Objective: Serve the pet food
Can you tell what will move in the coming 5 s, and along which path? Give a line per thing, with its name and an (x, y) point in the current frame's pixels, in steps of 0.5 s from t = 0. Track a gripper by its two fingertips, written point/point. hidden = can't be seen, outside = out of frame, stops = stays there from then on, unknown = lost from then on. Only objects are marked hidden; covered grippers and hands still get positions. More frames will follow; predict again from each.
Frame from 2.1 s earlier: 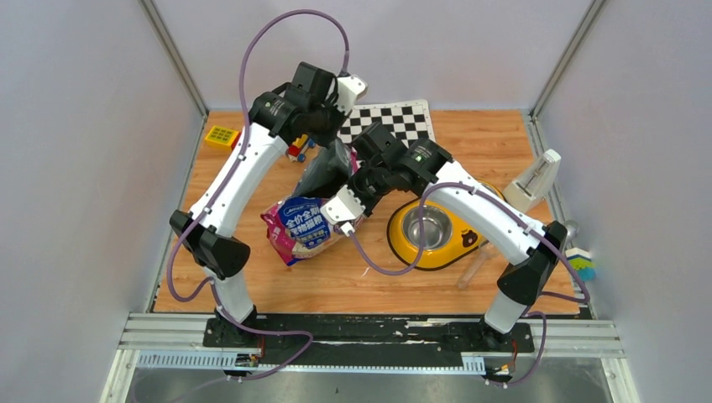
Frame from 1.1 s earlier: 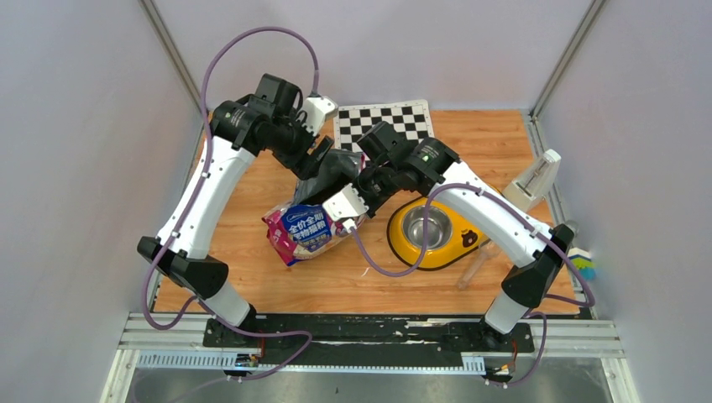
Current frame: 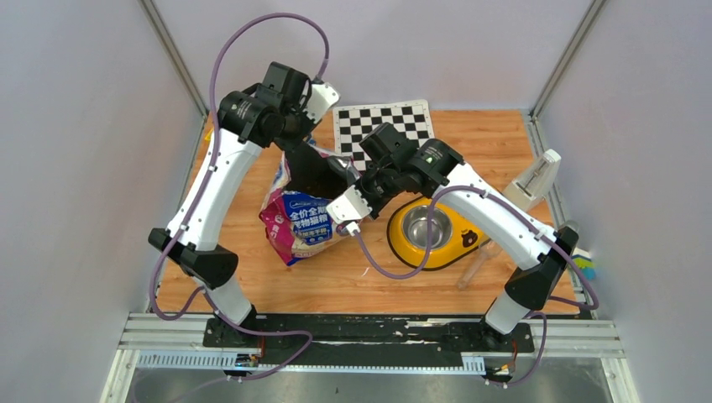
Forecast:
pink and blue pet food bag: (306, 205) (306, 205) (307, 205) (308, 204) (306, 203) (305, 203) (305, 204) (304, 201) (301, 194) (290, 183) (284, 177)
robot's left gripper: (290, 139)/(290, 139) (270, 121)/(288, 144) (269, 128)/(295, 151) (283, 163)/(285, 164) (279, 154)/(279, 154) (257, 130)/(278, 151) (274, 127)/(294, 148) (293, 139)/(296, 142) (282, 129)/(282, 129) (267, 98)/(267, 98) (266, 115)/(266, 115)
robot's right gripper: (359, 196)/(358, 195) (360, 197)/(355, 190) (334, 208)/(324, 190) (322, 206)/(321, 204) (330, 210)/(329, 209) (345, 218)/(333, 200) (350, 204)/(340, 185) (346, 197)/(345, 195) (335, 179)/(334, 178) (320, 160)/(320, 159) (324, 174)/(323, 173)

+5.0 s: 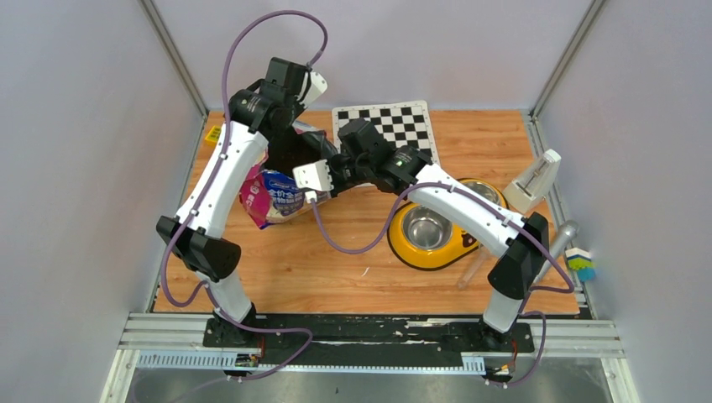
clear plastic scoop: (488, 252) (488, 252) (488, 252) (488, 252) (488, 252) (488, 252) (488, 252) (488, 252) (488, 252) (495, 263) (506, 231)
robot's left gripper: (266, 115)/(266, 115) (256, 113)/(256, 113) (255, 111)/(255, 111) (250, 98)/(266, 109) (235, 83)/(272, 105) (263, 109)/(295, 138) (294, 136)/(318, 168) (305, 141)/(328, 174) stops
robot's right gripper: (324, 174)/(323, 173) (321, 164)/(321, 163) (319, 176)/(318, 175) (329, 206)/(322, 185) (365, 179)/(367, 135) (469, 224)/(489, 192) (519, 240)/(542, 238) (508, 225)/(528, 224) (498, 230)/(513, 230) (499, 232)/(499, 232) (512, 204)/(513, 203)

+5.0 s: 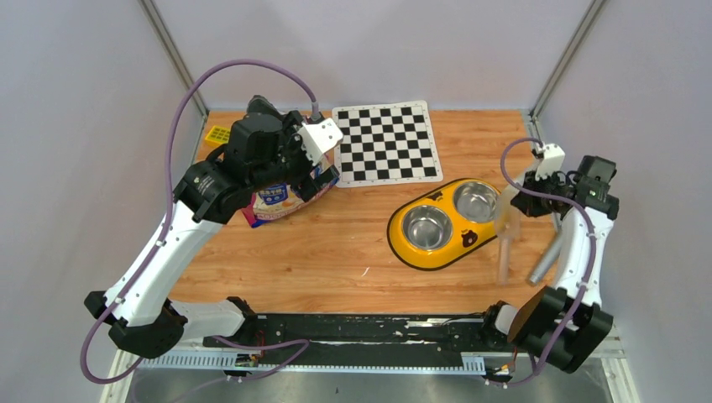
clear plastic scoop: (507, 228) (447, 196) (404, 198) (398, 200) (395, 200) (396, 198) (393, 189) (389, 173) (386, 165) (381, 163) (377, 159)
robot's left gripper: (307, 142)/(330, 176) (333, 119)/(354, 156) (363, 135)/(379, 156) (373, 149)/(383, 164) (372, 157)/(380, 166) (378, 168)/(380, 170) (375, 169)/(375, 169) (357, 141)/(357, 141) (363, 149)/(363, 149) (358, 146)/(358, 146) (346, 139)/(346, 139)
robot's right gripper: (511, 200)/(513, 200) (430, 163)/(431, 162) (391, 165)/(391, 164) (386, 168)/(387, 166) (381, 170)/(381, 169) (381, 165)/(381, 163) (379, 172)/(390, 146) (404, 214)/(416, 177) (392, 196)/(402, 166) (383, 183)/(391, 161) (376, 171)/(385, 150)

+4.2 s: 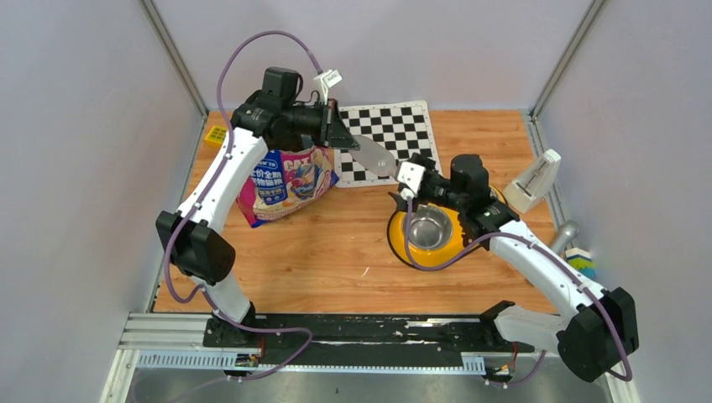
clear plastic scoop: (384, 165) (379, 161) (374, 157) (369, 154) (365, 151) (362, 150) (363, 151) (385, 140) (492, 126) (523, 127) (520, 128)
robot's left gripper: (360, 147)/(360, 147) (352, 142)/(352, 142) (344, 136)/(344, 136) (343, 137)/(343, 137) (333, 135)/(333, 135) (332, 134)/(332, 134) (327, 135)/(333, 134) (319, 132)/(334, 131) (353, 140)/(377, 152) (388, 193)/(408, 213) (388, 204)/(405, 223)
robot's right gripper: (387, 193)/(396, 165) (380, 176)/(389, 155) (373, 169)/(380, 149) (365, 175)/(373, 150) (360, 170)/(366, 155) (362, 162)/(366, 153) (360, 162)/(364, 152) (371, 157)/(376, 148) (510, 134)/(521, 131) (514, 143)/(524, 141) (511, 143)/(522, 141)

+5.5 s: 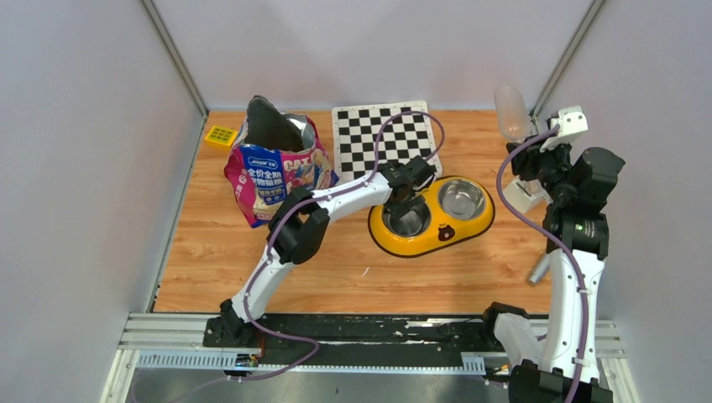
pink and blue pet food bag: (279, 169) (279, 169) (279, 169) (278, 169) (278, 169) (276, 172) (289, 184) (299, 193) stops
clear plastic scoop: (517, 127) (513, 128) (473, 113) (413, 126) (353, 140) (308, 153) hidden hidden hidden hidden hidden
robot's left gripper: (375, 189)/(391, 210) (364, 180)/(381, 202) (289, 80)/(323, 99) (223, 87)/(258, 99) (239, 105)/(245, 107) (259, 120)/(259, 120) (287, 152)/(287, 152) (308, 176)/(308, 176) (305, 177)/(305, 177) (300, 169)/(300, 169) (298, 169)/(298, 169)
robot's right gripper: (509, 143)/(519, 141) (505, 144)/(515, 141) (467, 127)/(476, 122) (386, 152)/(392, 143) (338, 161)/(342, 151) (329, 163)/(330, 152) (349, 189)/(347, 180) (338, 203)/(335, 194) (346, 208)/(346, 198) (344, 210)/(346, 201) (336, 212)/(337, 203)

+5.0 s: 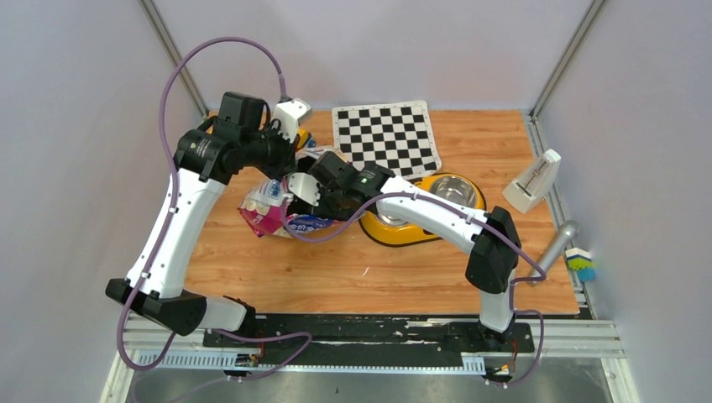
robot's left gripper: (298, 169)/(298, 169) (310, 185)/(310, 185) (297, 167)/(316, 186) (226, 159)/(256, 178) (243, 201)/(264, 229) (254, 202)/(264, 214) (261, 204)/(261, 204) (261, 202)/(261, 202) (258, 209)/(258, 209) (256, 205)/(256, 205) (258, 199)/(262, 202)
robot's right gripper: (335, 213)/(337, 204) (344, 234)/(346, 225) (336, 218)/(339, 210) (332, 214)/(334, 206) (332, 213)/(334, 205) (329, 209)/(332, 201) (335, 220)/(338, 212) (336, 225)/(340, 217) (327, 223)/(331, 216) (314, 220)/(319, 214) (308, 219)/(313, 213)

